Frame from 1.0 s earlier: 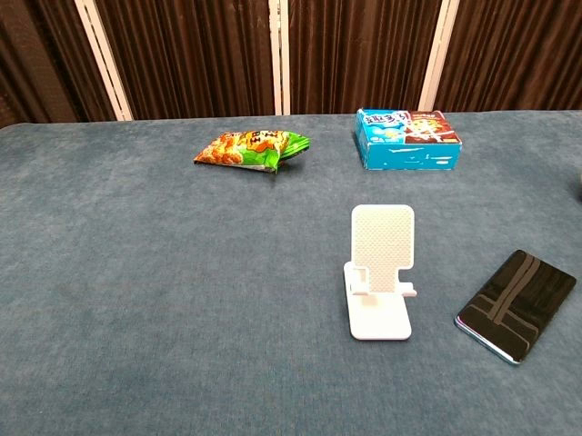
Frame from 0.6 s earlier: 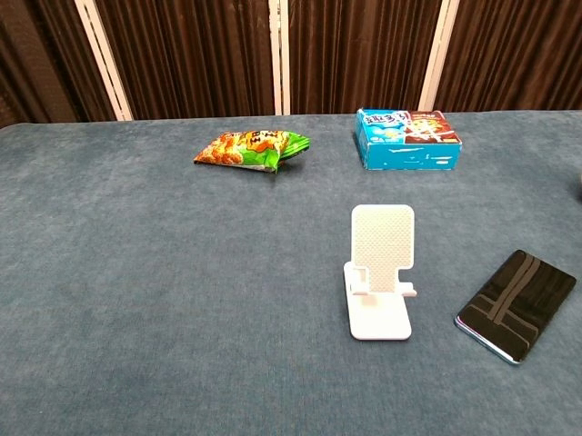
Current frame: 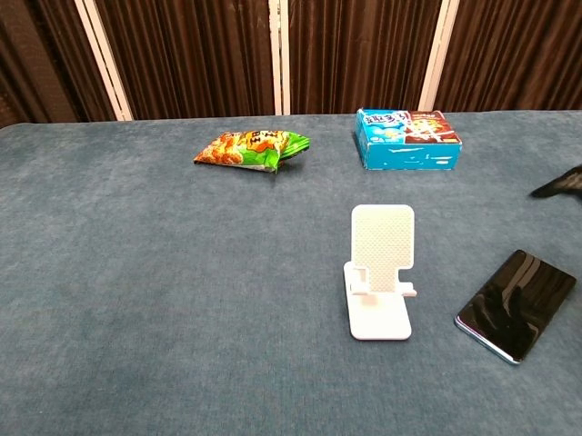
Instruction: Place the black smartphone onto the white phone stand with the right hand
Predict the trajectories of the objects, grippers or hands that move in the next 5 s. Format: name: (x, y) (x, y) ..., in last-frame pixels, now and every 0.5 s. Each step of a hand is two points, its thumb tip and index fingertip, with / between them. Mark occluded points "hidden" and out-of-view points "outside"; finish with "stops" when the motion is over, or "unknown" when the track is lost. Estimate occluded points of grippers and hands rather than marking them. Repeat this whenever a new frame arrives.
black smartphone: (516, 306) (516, 306) (518, 307) (526, 272) (517, 201) (467, 165) (418, 183) (400, 200) (397, 208) (395, 193) (390, 198)
right robot hand: outside (564, 328)/(456, 269) (559, 318)/(475, 280) (559, 282)/(485, 251) (547, 209)/(475, 182) (498, 178)/(429, 159) (451, 193)/(374, 190) (432, 210)/(353, 211) (430, 220)/(351, 219) (427, 206)/(348, 203) (423, 214)/(344, 211)

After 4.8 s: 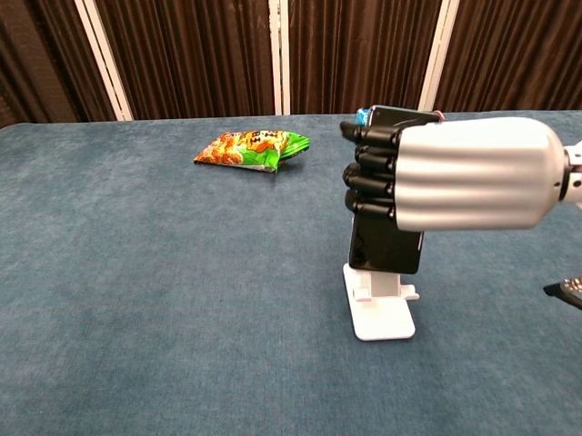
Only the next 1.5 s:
black smartphone: (394, 190) (387, 208) (370, 221) (376, 219)
right robot hand: (426, 203)/(346, 200) (420, 227)/(340, 224) (427, 229)/(306, 231) (441, 195)/(316, 192)

